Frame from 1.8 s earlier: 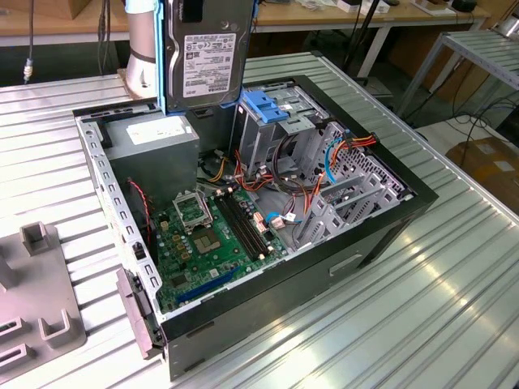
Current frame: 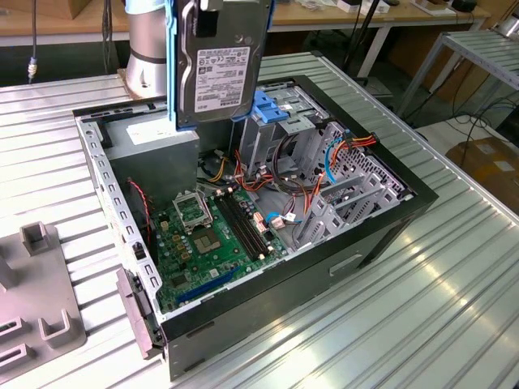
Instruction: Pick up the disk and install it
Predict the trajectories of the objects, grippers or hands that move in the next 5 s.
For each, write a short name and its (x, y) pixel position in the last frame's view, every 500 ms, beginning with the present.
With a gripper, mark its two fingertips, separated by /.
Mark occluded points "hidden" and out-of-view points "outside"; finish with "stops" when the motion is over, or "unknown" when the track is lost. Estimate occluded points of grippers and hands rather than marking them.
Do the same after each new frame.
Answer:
hard disk in blue caddy: (219, 62) (222, 64) (225, 66) (229, 67) (239, 66) (249, 65) (259, 64) (264, 65) (269, 66) (273, 68) (278, 71)
gripper: (197, 25)/(208, 37) (200, 29)/(212, 41) (203, 31)/(215, 43) (208, 31)/(221, 43) (220, 30)/(232, 42) (233, 29)/(246, 41) (242, 29)/(254, 40) (246, 30)/(259, 41) (251, 32)/(264, 44) (256, 35)/(270, 46) (262, 37)/(276, 49)

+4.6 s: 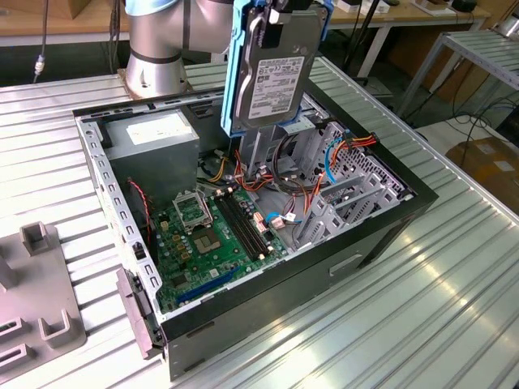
hard disk in blue caddy: (274, 69) (279, 71) (284, 73) (289, 75) (293, 76) (297, 78) (298, 78) (299, 79) (302, 83) (305, 86) (313, 93)
gripper: (258, 35)/(272, 47) (264, 38)/(278, 50) (269, 40)/(283, 52) (273, 42)/(288, 54) (278, 43)/(292, 55) (281, 44)/(296, 56) (282, 44)/(297, 56) (283, 45)/(298, 57) (287, 50)/(302, 62) (290, 54)/(305, 66) (295, 55)/(310, 68)

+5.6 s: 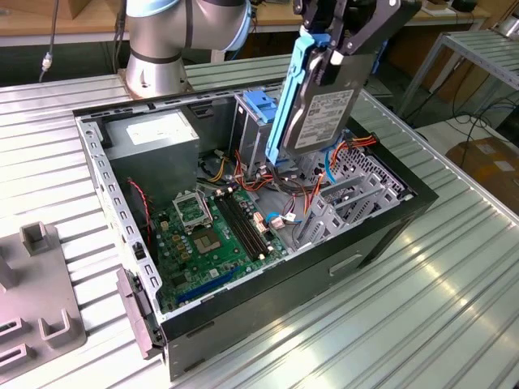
hard disk in blue caddy: (324, 103) (336, 108) (346, 113) (354, 117) (355, 117) (357, 118) (361, 121) (366, 128) (368, 130) (370, 133) (373, 139)
gripper: (312, 69)/(328, 82) (327, 73)/(343, 87) (344, 77)/(360, 90) (349, 83)/(365, 96) (349, 83)/(365, 96) (352, 84)/(368, 97) (355, 87)/(371, 101) (360, 95)/(376, 109) (366, 99)/(382, 112) (366, 99)/(382, 113) (373, 108)/(389, 121)

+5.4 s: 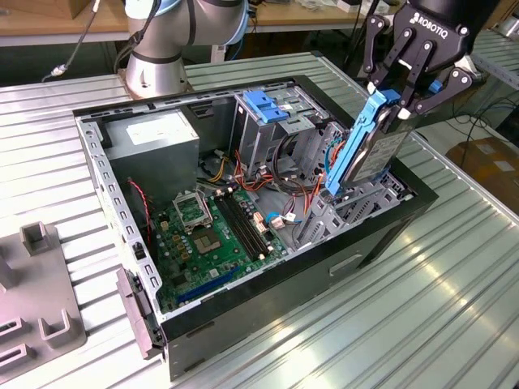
hard disk in blue caddy: (375, 143) (373, 148) (370, 152) (368, 155) (366, 157) (365, 160) (363, 162) (362, 163) (362, 164) (359, 169) (353, 178)
gripper: (374, 113)/(390, 127) (371, 120)/(386, 134) (368, 125)/(384, 138) (367, 125)/(382, 138) (366, 127)/(381, 140) (362, 134)/(376, 147) (361, 135)/(375, 149) (360, 137)/(375, 150) (360, 137)/(374, 150) (360, 137)/(374, 151) (352, 153)/(365, 166)

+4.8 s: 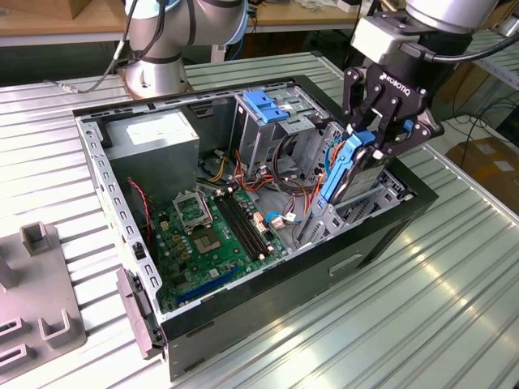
hard disk in blue caddy: (354, 175) (352, 180) (349, 184) (348, 186) (348, 186) (348, 186) (348, 186) (347, 188) (342, 198) (333, 213) (333, 213)
gripper: (353, 150)/(367, 163) (350, 155)/(363, 168) (348, 160)/(360, 173) (347, 162)/(359, 175) (346, 162)/(359, 175) (346, 162)/(359, 175) (346, 162)/(359, 175) (345, 164)/(358, 177) (345, 163)/(359, 178) (343, 166)/(357, 180) (350, 174)/(351, 175)

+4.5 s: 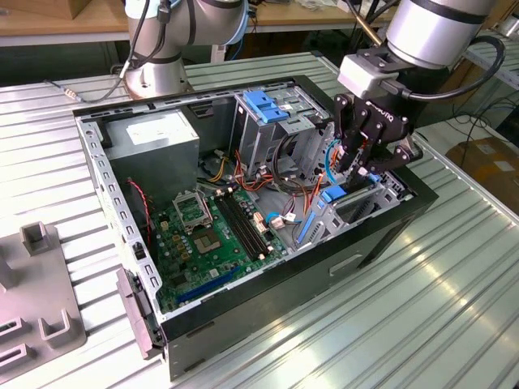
gripper: (343, 166)/(357, 180) (350, 174)/(351, 175) (350, 174)/(351, 175) (350, 175)/(351, 176) (350, 175)/(350, 176) (354, 173)/(354, 174) (365, 169)/(366, 169) (366, 168)/(367, 169) (368, 168)/(369, 168) (370, 167)/(371, 167) (372, 165)/(372, 166)

